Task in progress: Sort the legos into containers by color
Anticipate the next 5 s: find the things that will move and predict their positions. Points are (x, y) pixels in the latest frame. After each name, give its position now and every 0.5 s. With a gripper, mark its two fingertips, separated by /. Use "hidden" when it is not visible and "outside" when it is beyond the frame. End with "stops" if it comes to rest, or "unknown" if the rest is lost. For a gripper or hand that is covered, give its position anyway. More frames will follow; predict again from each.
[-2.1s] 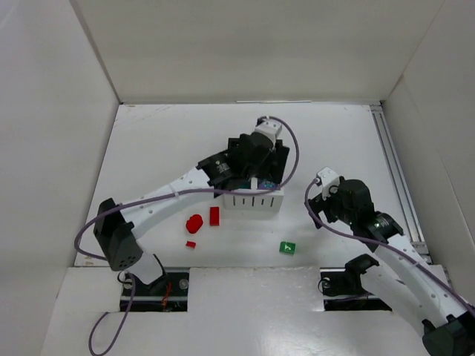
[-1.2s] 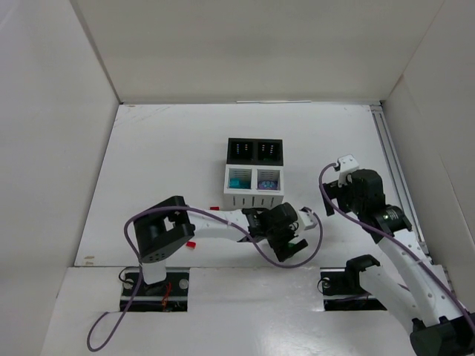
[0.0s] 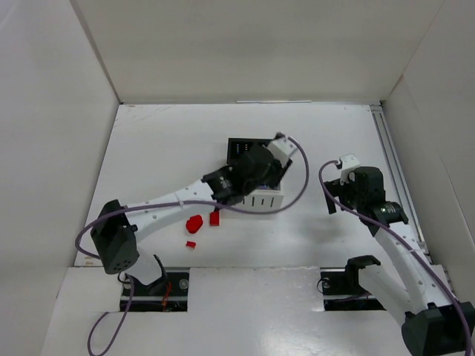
long red lego brick: (215, 216) (215, 216) (215, 216) (215, 216) (215, 216) hidden hidden hidden (225, 166) (229, 143) (232, 141)
robot's left gripper: (278, 164)/(284, 170) (266, 144)/(273, 150) (250, 142)/(273, 155) (179, 204)/(203, 189) (169, 217)/(190, 196) (167, 215)/(187, 195) (167, 213)/(187, 193) (170, 211)/(190, 192) (179, 208)/(201, 190) (171, 196)/(192, 178) (177, 212)/(198, 196)
robot's right gripper: (328, 200)/(353, 191) (325, 203)/(349, 192) (311, 204)/(329, 185) (240, 238)/(241, 208) (208, 240)/(222, 219) (203, 233)/(223, 218) (203, 221)/(217, 214) (212, 221)/(220, 216) (231, 169)/(239, 163) (233, 152)/(239, 145) (236, 153)/(251, 137)

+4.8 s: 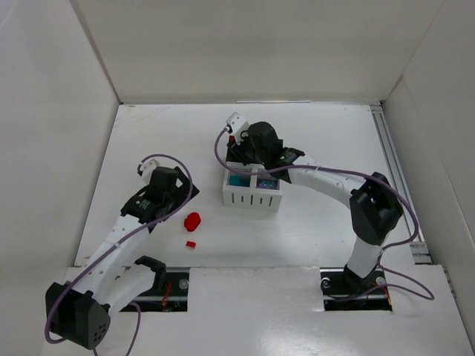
long red lego brick: (232, 141) hidden (242, 156) stops
rounded red lego piece: (192, 222) (192, 222) (193, 222) (193, 222) (196, 199) (223, 160) (239, 148) (240, 155) stops
robot's left gripper: (174, 207)/(195, 190) (180, 218)/(201, 202) (181, 228)/(202, 211) (185, 227)/(201, 213) (187, 217)/(200, 207) (213, 139)/(228, 131) (229, 142)/(249, 136) (217, 144)/(244, 136) (174, 188)/(199, 173) (173, 193)/(198, 176) (173, 194)/(198, 178)
robot's right gripper: (236, 151)/(244, 142) (248, 150)/(268, 134) (267, 159)/(289, 145) (276, 163)/(300, 150) (290, 162)/(317, 152) (318, 169)/(346, 163) (326, 171)/(354, 165) (289, 184)/(308, 162) (214, 254)/(208, 229) (192, 255)/(190, 237) (190, 243)/(190, 235)

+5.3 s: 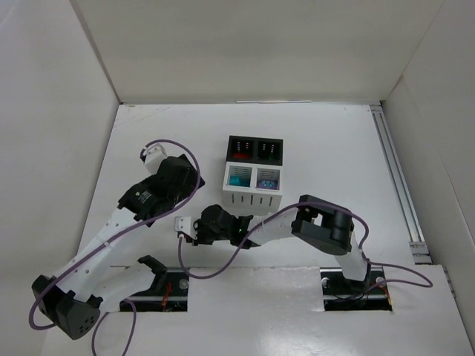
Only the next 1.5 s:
small red lego brick: (189, 241) (206, 189) hidden (246, 154)
robot's left gripper: (174, 194)/(198, 178) (173, 190)/(197, 174) (174, 182)/(198, 166) (173, 182)/(197, 165)
robot's right gripper: (189, 238)/(189, 233) (203, 198)/(203, 193) (241, 150)/(244, 145) (262, 152)/(279, 129)

